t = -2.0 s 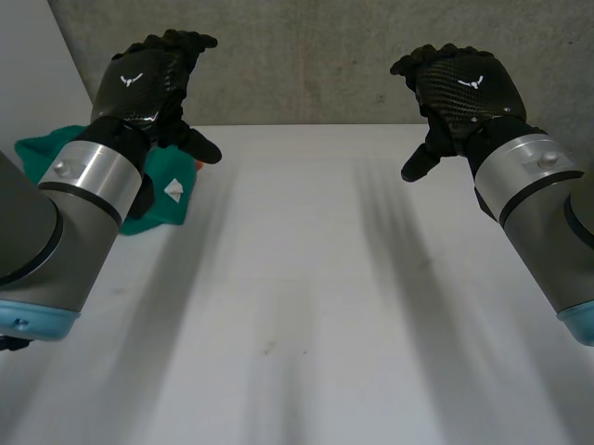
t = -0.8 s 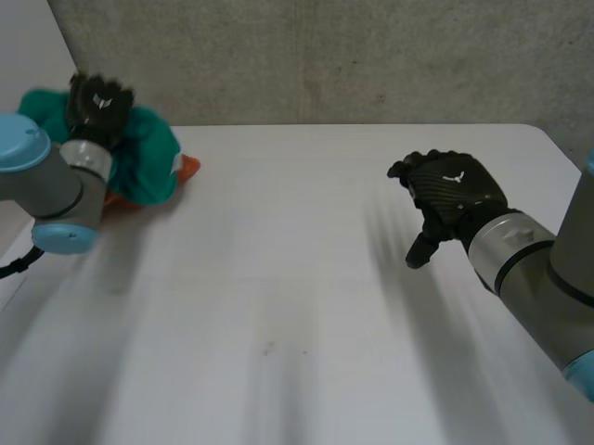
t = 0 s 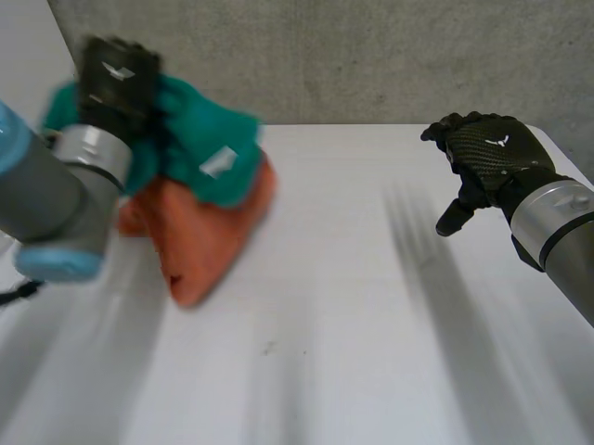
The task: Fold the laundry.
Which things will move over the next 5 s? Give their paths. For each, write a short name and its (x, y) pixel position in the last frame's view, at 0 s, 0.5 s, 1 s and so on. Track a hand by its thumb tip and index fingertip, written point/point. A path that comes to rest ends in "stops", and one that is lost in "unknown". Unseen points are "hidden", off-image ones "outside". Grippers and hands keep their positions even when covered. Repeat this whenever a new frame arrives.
green towel: (158, 139) (111, 212) (111, 234) (134, 174) (255, 206) (432, 362) (432, 362) (428, 362) (415, 362) (410, 362) (403, 358)
orange towel: (195, 218) (106, 200) (102, 199) (115, 197) (188, 217) (291, 255) (287, 255) (252, 249) (112, 223) (61, 212) (61, 211)
left robot hand: (150, 128)/(158, 70) (121, 175)/(134, 95) (106, 221)/(125, 149) (132, 160)/(144, 99) (200, 143)/(216, 74) (261, 247)/(296, 160) (230, 300)/(266, 232) (206, 278)/(229, 225) (92, 176)/(98, 113) (166, 243)/(187, 167) (254, 308)/(282, 253)
right robot hand: (441, 231)/(423, 137) (436, 235)/(417, 142) (436, 240)/(416, 147) (437, 241)/(417, 149) (442, 234)/(423, 141) (439, 248)/(414, 155) (409, 336)/(361, 249) (412, 344)/(366, 259) (415, 346)/(370, 260) (435, 365)/(386, 279) (490, 378)/(443, 319)

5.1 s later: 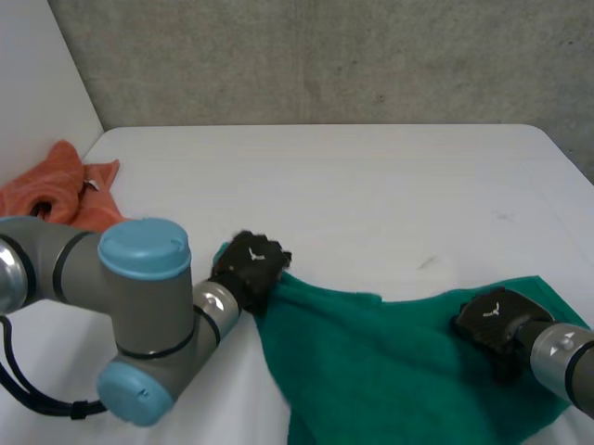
green towel: (401, 357) (324, 273) (238, 235) (244, 190) (260, 160) (301, 240) (316, 292) (314, 293) (320, 268) (328, 245) (320, 156)
left robot hand: (260, 310)/(287, 261) (221, 244)/(241, 187) (189, 285)/(215, 221) (162, 199)/(184, 126) (151, 135)/(165, 69) (187, 242)/(208, 183) (145, 287)/(180, 209) (143, 299)/(171, 250) (126, 238)/(145, 200) (123, 183)/(132, 140) (126, 106)/(131, 74)
right robot hand: (501, 378)/(455, 326) (484, 286)/(440, 227) (439, 292)/(390, 219) (370, 178)/(339, 115) (361, 115)/(338, 69) (408, 281)/(375, 240) (439, 274)/(392, 203) (440, 286)/(398, 244) (465, 255)/(429, 223) (489, 226)/(456, 192) (496, 129)/(472, 105)

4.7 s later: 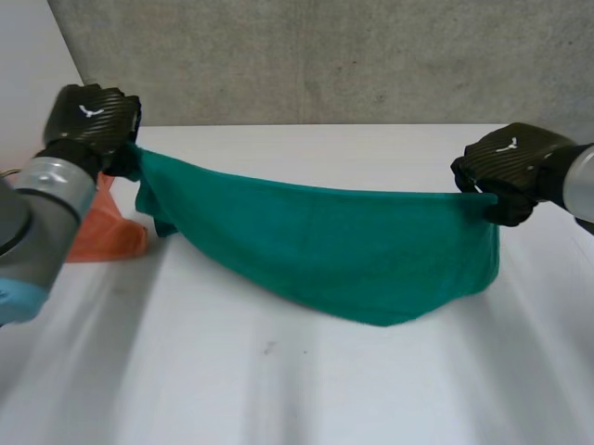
green towel: (329, 241) (313, 99) (312, 156) (309, 232) (304, 233) (311, 235) (320, 236) (320, 233) (320, 231) (316, 228) (345, 275)
left robot hand: (130, 173)/(135, 130) (123, 61)/(128, 37) (143, 171)/(156, 136) (162, 269)/(182, 218) (155, 274)/(174, 229) (143, 273)/(161, 235) (142, 250)/(158, 210) (143, 232)/(157, 194) (141, 217)/(156, 179) (138, 212)/(153, 175) (128, 317)/(159, 271)
right robot hand: (492, 218)/(461, 184) (499, 70)/(480, 52) (473, 191)/(450, 161) (456, 313)/(425, 269) (457, 317)/(424, 272) (471, 310)/(441, 261) (492, 312)/(469, 256) (483, 332)/(467, 276) (468, 321)/(453, 271) (475, 289)/(459, 259) (560, 342)/(527, 305)

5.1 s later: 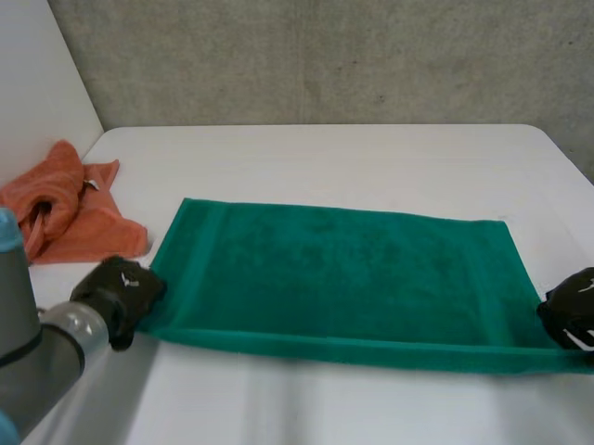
green towel: (353, 287) (359, 262) (362, 252) (374, 254) (405, 258) (376, 257) (346, 259) (325, 254) (310, 256) (307, 261) (306, 261)
left robot hand: (125, 343)/(161, 295) (182, 238)/(201, 200) (207, 206)/(226, 153) (208, 222)/(231, 149) (203, 240)/(225, 161) (198, 237)/(216, 153) (202, 230)/(220, 143) (201, 224)/(219, 136) (246, 250)/(265, 167) (269, 256)/(292, 175) (267, 235)/(298, 144)
right robot hand: (580, 357)/(543, 317) (544, 266)/(514, 230) (518, 247)/(495, 195) (527, 266)/(510, 206) (575, 273)/(565, 234) (433, 266)/(407, 230) (396, 287)/(370, 250) (351, 291)/(320, 252) (316, 285)/(287, 227) (355, 272)/(336, 201) (363, 283)/(350, 213)

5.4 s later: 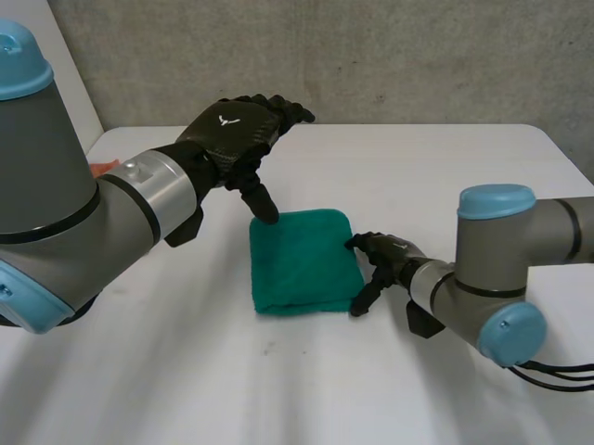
green towel: (306, 261) (298, 259) (390, 204) (552, 198) stops
orange towel: (61, 211) (61, 211) (61, 211) (61, 211) (61, 211) (61, 211) (169, 198) (255, 238) (283, 269) (286, 265) (292, 260)
left robot hand: (272, 219)/(312, 118) (271, 223)/(310, 125) (271, 237)/(308, 145) (271, 256)/(307, 170) (174, 232)/(202, 154) (77, 209)/(97, 139) (183, 211)/(201, 156) (208, 250)/(226, 181) (191, 309)/(215, 237) (190, 310)/(214, 251) (194, 274)/(214, 225)
right robot hand: (355, 311)/(347, 246) (329, 297)/(328, 240) (432, 190)/(420, 158) (590, 221)/(592, 184) (491, 232)/(474, 172) (392, 244)/(355, 161) (421, 260)/(389, 175) (424, 270)/(389, 186) (404, 317)/(362, 237) (388, 343)/(350, 269) (377, 338)/(350, 270)

